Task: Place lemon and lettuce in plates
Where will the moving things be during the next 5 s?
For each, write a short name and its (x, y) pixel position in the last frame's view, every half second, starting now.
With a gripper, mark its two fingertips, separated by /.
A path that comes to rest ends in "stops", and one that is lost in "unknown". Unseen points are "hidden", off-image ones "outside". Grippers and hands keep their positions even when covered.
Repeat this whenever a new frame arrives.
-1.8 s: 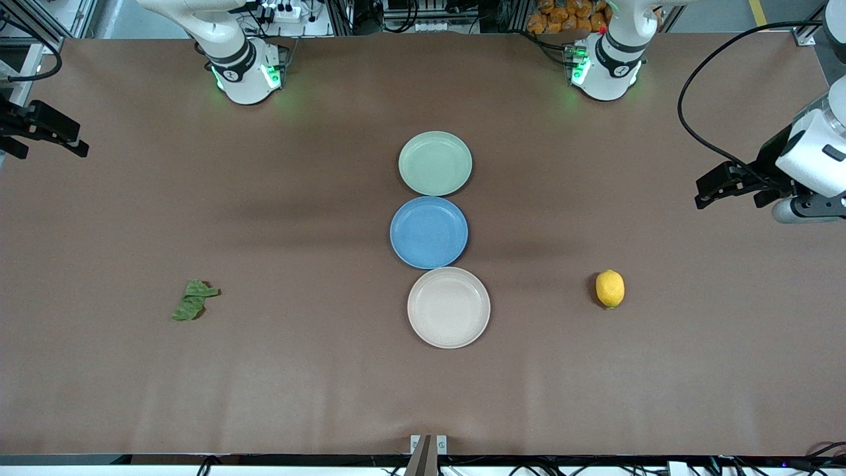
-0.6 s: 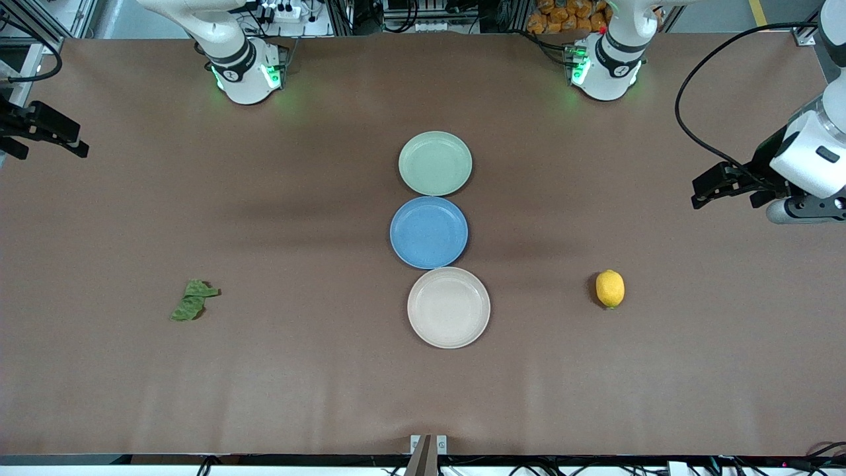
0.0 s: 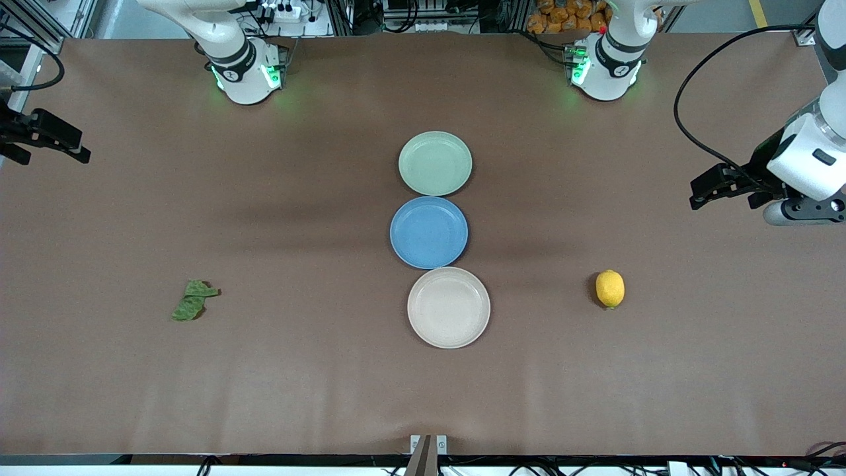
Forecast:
robot's left gripper: (694, 206)/(747, 204) (694, 207)/(747, 205) (691, 211)/(744, 209) (687, 221)/(738, 219) (677, 234)/(726, 232) (660, 259)/(706, 257) (643, 281)/(687, 279) (625, 289)/(665, 287) (602, 296)/(639, 295) (591, 294)/(626, 293) (585, 292)/(618, 291)
robot's right gripper: (32, 159)/(87, 158) (45, 173)/(98, 171) (69, 198)/(118, 197) (84, 222)/(128, 224) (100, 244)/(140, 248) (119, 266)/(156, 270) (148, 275)/(180, 281) (163, 279)/(193, 286) (178, 282)/(208, 288) (180, 282)/(211, 287) (193, 284)/(209, 287)

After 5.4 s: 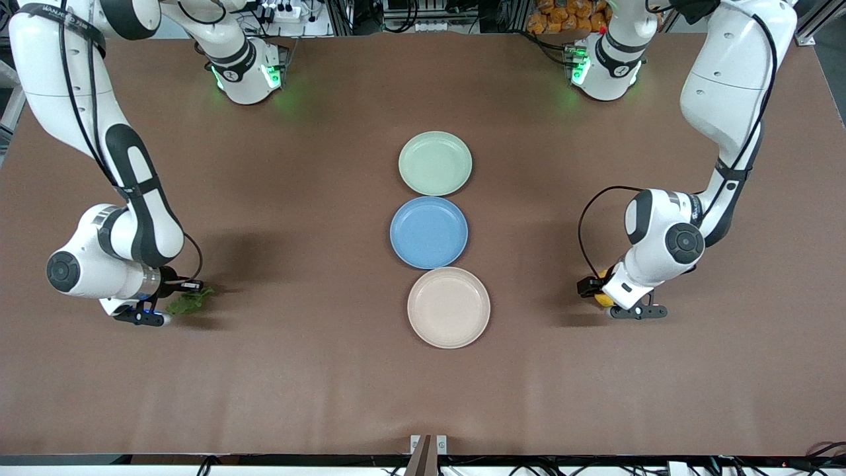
yellow lemon: (608, 290) (608, 290) (608, 290) (614, 290) (614, 296) (588, 298) (550, 298) (514, 301) (484, 306) (463, 302) (454, 295)
green lettuce leaf: (186, 301) (188, 300) (205, 286) (229, 277) (261, 265) (288, 251) (310, 238) (337, 223) (380, 204) (413, 187) (427, 178)
robot's left gripper: (582, 294)/(615, 294) (583, 294)/(615, 294) (589, 295)/(610, 295) (594, 294)/(615, 295) (603, 304)/(626, 305) (578, 313)/(603, 313) (529, 306)/(554, 305) (492, 315)/(515, 310) (464, 319)/(484, 314) (444, 313)/(464, 308) (435, 303)/(455, 300)
robot's right gripper: (199, 286)/(200, 286) (200, 284)/(202, 284) (212, 268)/(214, 269) (232, 260)/(235, 261) (272, 249)/(275, 250) (287, 236)/(290, 237) (312, 224)/(314, 224) (344, 208)/(347, 209) (382, 195)/(385, 196) (421, 177)/(423, 179) (427, 163)/(436, 169)

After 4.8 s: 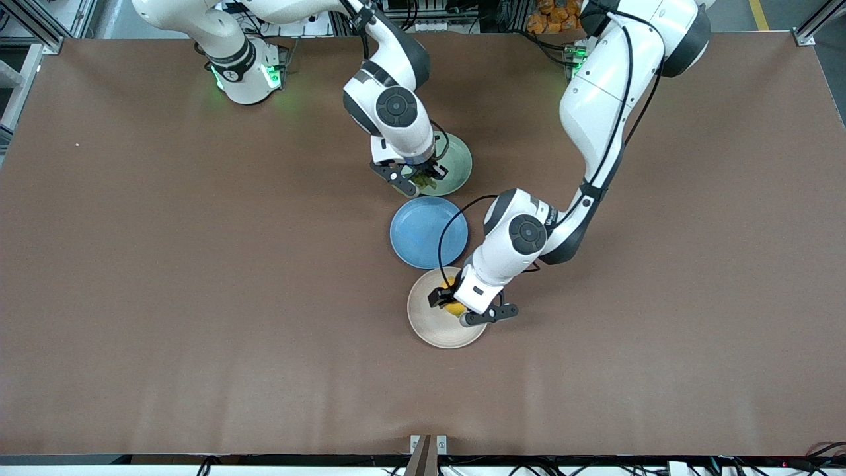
robot's left gripper: (437, 306)/(457, 302) (434, 300)/(453, 298) (438, 302)/(458, 302) (442, 308)/(468, 307) (444, 309)/(477, 308) (474, 300)/(511, 298) (520, 308)/(559, 305) (575, 317)/(615, 319) (603, 308)/(643, 310) (638, 290)/(680, 292) (668, 265)/(714, 266)
robot's right gripper: (426, 169)/(431, 173) (422, 157)/(442, 171) (398, 177)/(426, 195) (351, 211)/(381, 227) (302, 236)/(333, 249) (246, 254)/(278, 262) (199, 255)/(232, 260) (195, 233)/(231, 237) (184, 225)/(222, 228) (138, 233)/(180, 234) (85, 215)/(134, 215)

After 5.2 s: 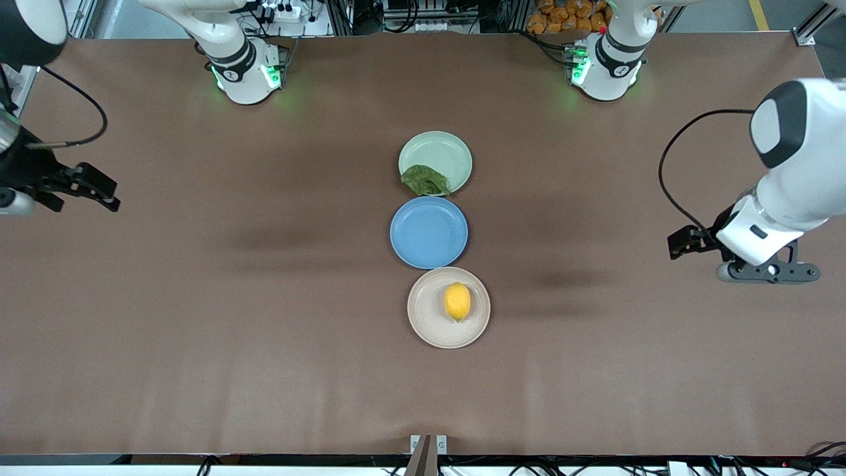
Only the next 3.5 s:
robot's left gripper: (674, 255)/(721, 256) (685, 234)/(736, 235) (688, 219)/(739, 221) (694, 210)/(746, 212) (695, 209)/(748, 211) (700, 205)/(753, 207) stops
robot's right gripper: (63, 206)/(115, 206) (33, 177)/(89, 177) (24, 170)/(83, 170) stops

